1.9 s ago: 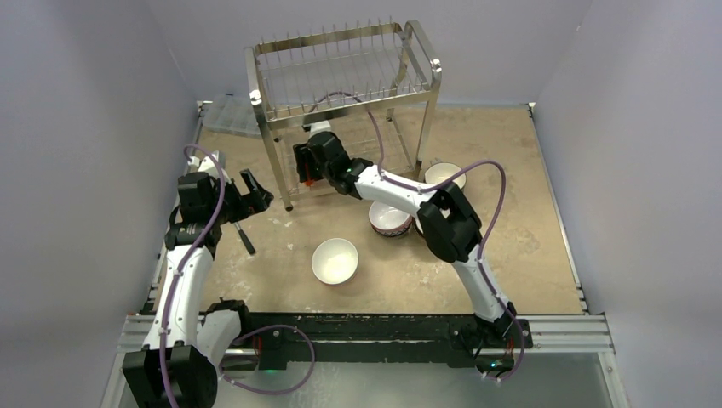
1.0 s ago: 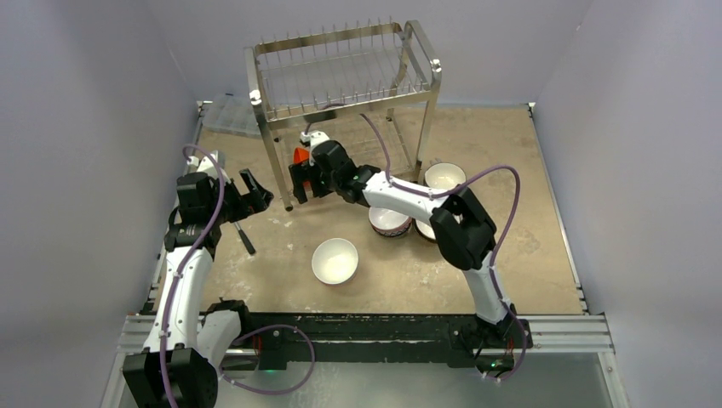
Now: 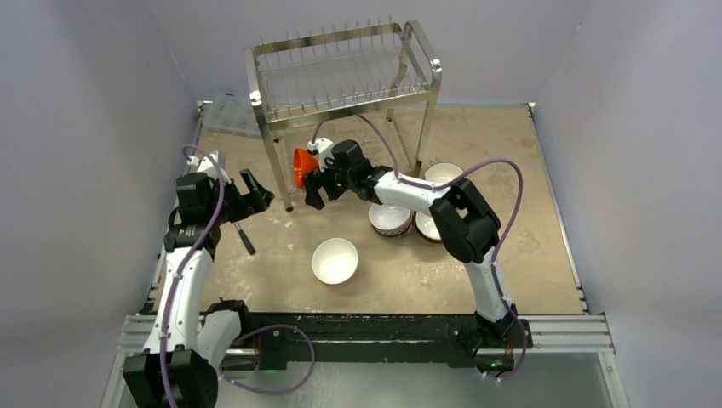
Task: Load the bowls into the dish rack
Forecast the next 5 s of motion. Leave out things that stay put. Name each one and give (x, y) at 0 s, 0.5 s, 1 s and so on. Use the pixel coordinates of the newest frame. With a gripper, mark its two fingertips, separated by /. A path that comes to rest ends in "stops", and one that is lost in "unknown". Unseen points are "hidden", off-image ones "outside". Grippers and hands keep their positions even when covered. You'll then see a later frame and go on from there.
orange bowl: (306, 168) (306, 177) (307, 184) stops
plain white bowl: (335, 260) (335, 260) (335, 260) (335, 260) (335, 260) (335, 260) (335, 260) (335, 260) (335, 257) (345, 233) (352, 216)
robot's left gripper: (243, 204)/(272, 194) (243, 203)/(272, 194) (245, 208)/(274, 198) (267, 224)/(288, 215) (295, 231)/(315, 230) (322, 244)/(339, 249) (344, 262)/(363, 274) (353, 275)/(360, 280) (354, 270)/(356, 271) (355, 229)/(356, 229) (364, 230)/(364, 231)
robot's right gripper: (306, 204)/(324, 187) (308, 211)/(325, 194) (315, 213)/(336, 198) (341, 220)/(361, 211) (342, 214)/(360, 207) (343, 213)/(359, 207) (350, 214)/(367, 212) (352, 214)/(369, 212) (355, 213)/(373, 210) (361, 203)/(379, 200) (366, 209)/(382, 209)

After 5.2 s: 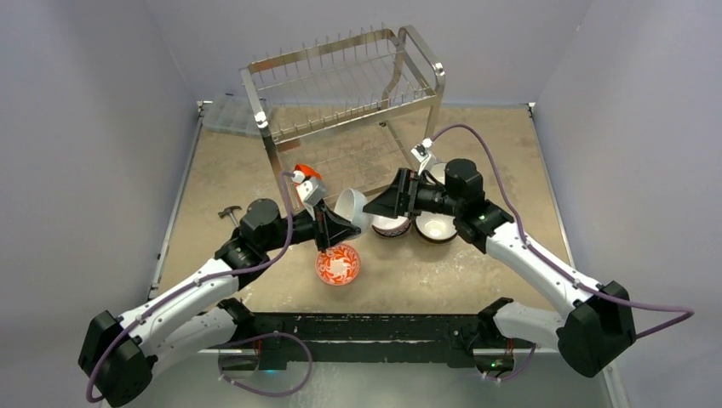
plain white bowl: (353, 211) (344, 203) (342, 205) (341, 207) (344, 208) (347, 210) (349, 212) (352, 213) (354, 211) (353, 203) (351, 185)
robot's left gripper: (359, 226)/(360, 228) (356, 223)/(356, 224) (355, 225)/(355, 226) (355, 228)/(355, 229) (347, 215)/(359, 234) (332, 213)/(355, 232) (324, 219)/(350, 233) (311, 219)/(338, 225) (276, 216)/(302, 209) (244, 215)/(274, 201) (223, 208)/(258, 197)
robot's right gripper: (365, 207)/(379, 208) (351, 214)/(360, 216) (342, 212)/(353, 217) (340, 211)/(349, 217) (342, 212)/(351, 217) (352, 214)/(365, 217) (355, 217)/(369, 218) (354, 218)/(370, 219) (353, 213)/(368, 213) (354, 207)/(370, 208) (346, 190)/(362, 191)

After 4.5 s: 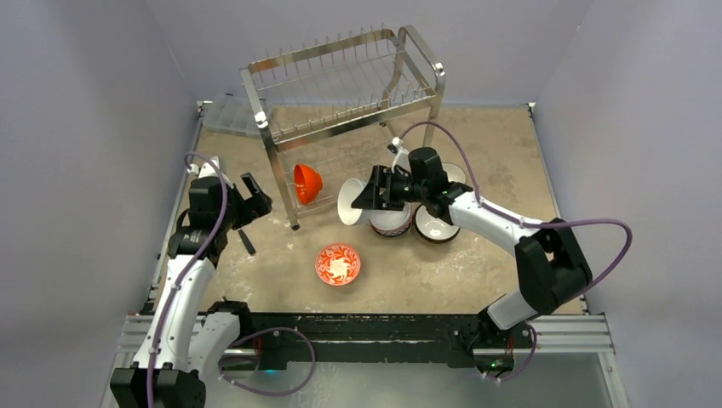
plain white bowl: (353, 202) (350, 184) (349, 168) (347, 164) (342, 159) (334, 152) (321, 146) (307, 141) (302, 141) stops
robot's left gripper: (239, 213)/(269, 199) (224, 207)/(259, 197) (226, 208)/(260, 198) (227, 208)/(261, 198) (228, 208)/(262, 199) stops
robot's right gripper: (353, 204)/(369, 205) (345, 186)/(361, 186) (344, 172)/(363, 170) (339, 175)/(359, 170) (337, 161)/(358, 156) (328, 153)/(348, 148) (307, 150)/(327, 143) (298, 151)/(316, 141) (295, 151)/(313, 140) (291, 155)/(310, 144) (291, 156)/(309, 143)

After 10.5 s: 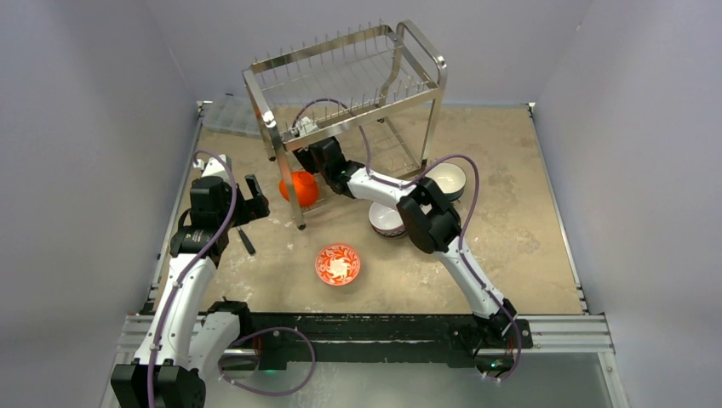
plain white bowl: (308, 133) (312, 131) (312, 131) (312, 130) (313, 132) (318, 141) (317, 145) (313, 148) (316, 156) (314, 151) (305, 150)
robot's left gripper: (233, 209)/(266, 200) (233, 209)/(266, 201) (233, 209)/(266, 201) (233, 209)/(266, 201) (233, 209)/(266, 201) (244, 205)/(274, 194) (273, 169)/(290, 161) (283, 160)/(294, 152) (290, 154)/(291, 153) (277, 151)/(291, 142) (291, 160)/(304, 154)
robot's right gripper: (307, 159)/(323, 147) (307, 161)/(324, 148) (316, 172)/(338, 160) (320, 146)/(342, 146) (318, 138)/(325, 140) (323, 146)/(326, 147) (319, 150)/(321, 151) (311, 155)/(314, 155) (321, 160)/(324, 160) (318, 150)/(321, 150) (306, 149)/(309, 148)

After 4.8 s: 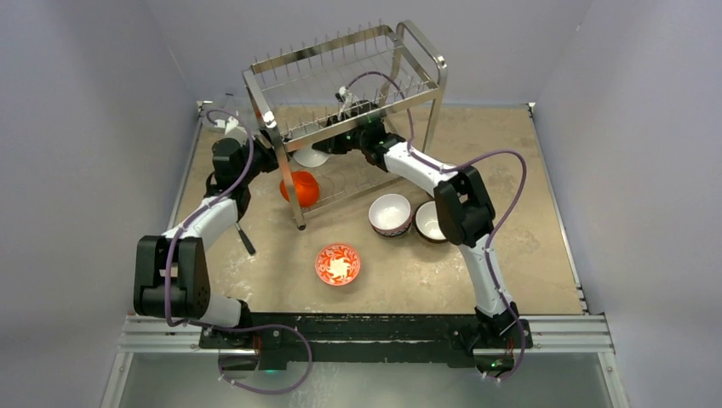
plain white bowl: (311, 147) (299, 153) (301, 152) (301, 152) (300, 151) (299, 151) (300, 152) (300, 156) (301, 156) (304, 151) (307, 147)
robot's left gripper: (283, 150)/(299, 142) (286, 163)/(290, 161) (296, 157)/(299, 155) (297, 155)/(300, 153) (294, 152)/(298, 151) (293, 153)/(297, 152) (299, 155)/(302, 154) (298, 159)/(301, 158) (291, 159)/(302, 155) (259, 173)/(284, 162) (247, 186)/(278, 178)
robot's right gripper: (313, 146)/(316, 146) (298, 152)/(307, 150) (301, 152)/(319, 150) (300, 159)/(310, 155) (306, 159)/(310, 158) (302, 157)/(309, 155) (298, 150)/(305, 148) (300, 157)/(306, 156) (301, 162)/(308, 162) (305, 152)/(318, 153) (305, 142)/(323, 142)

